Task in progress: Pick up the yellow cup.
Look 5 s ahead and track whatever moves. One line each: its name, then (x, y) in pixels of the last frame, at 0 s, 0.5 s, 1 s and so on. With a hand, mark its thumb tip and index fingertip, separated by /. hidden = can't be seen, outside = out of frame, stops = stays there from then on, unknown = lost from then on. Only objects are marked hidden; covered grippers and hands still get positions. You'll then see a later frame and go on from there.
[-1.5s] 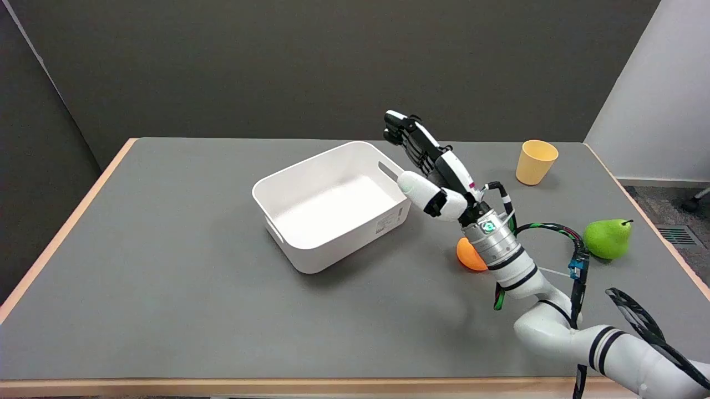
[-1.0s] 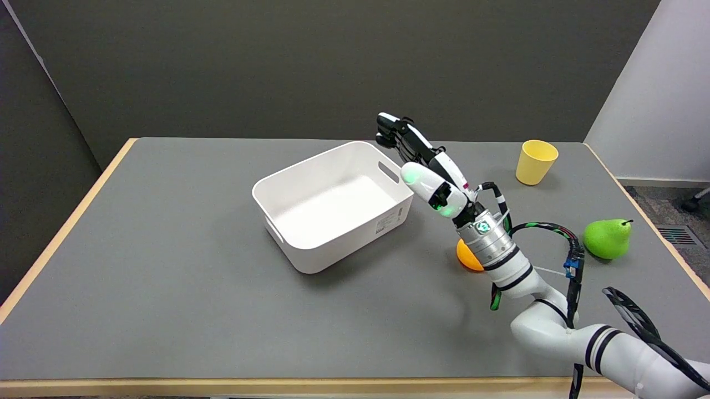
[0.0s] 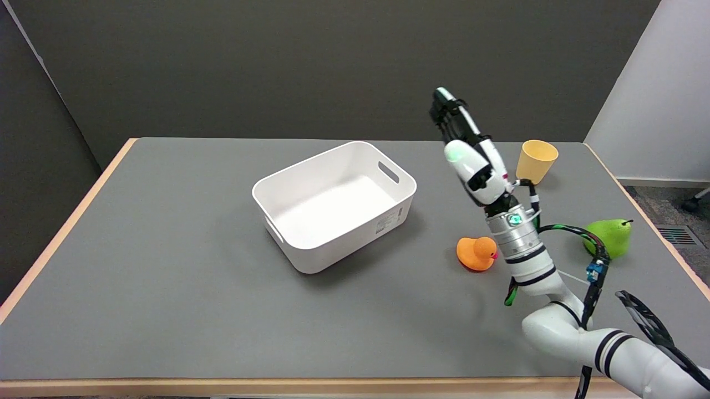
five-fingered robot hand: (451, 149)/(438, 91) (464, 130)/(471, 82) (476, 112)/(504, 73) (488, 93)/(537, 64) (500, 103)/(554, 79) (509, 115)/(568, 93) (503, 126)/(560, 109) (503, 120)/(555, 110) (524, 115)/(576, 111) (532, 117)/(582, 116) (531, 124)/(579, 125)

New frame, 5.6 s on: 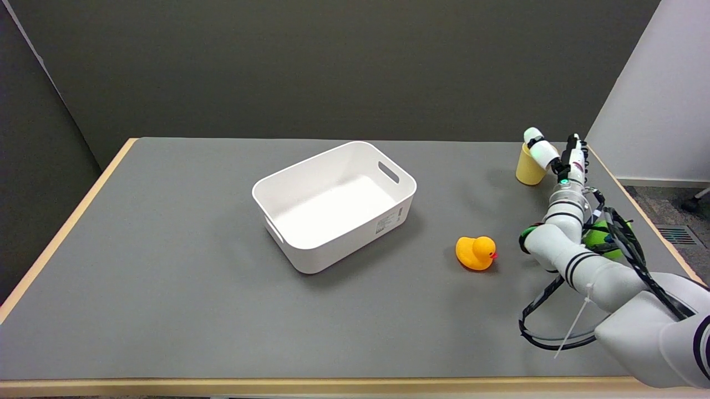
five-fingered robot hand: (530, 132)/(575, 136) (532, 129)/(572, 136) (534, 126)/(570, 135) (540, 131)/(570, 144) (540, 134)/(566, 150) (538, 133)/(563, 149) (535, 131)/(561, 146) (526, 140)/(559, 146) (521, 147)/(559, 148) (519, 151)/(558, 150) (517, 153)/(557, 150)

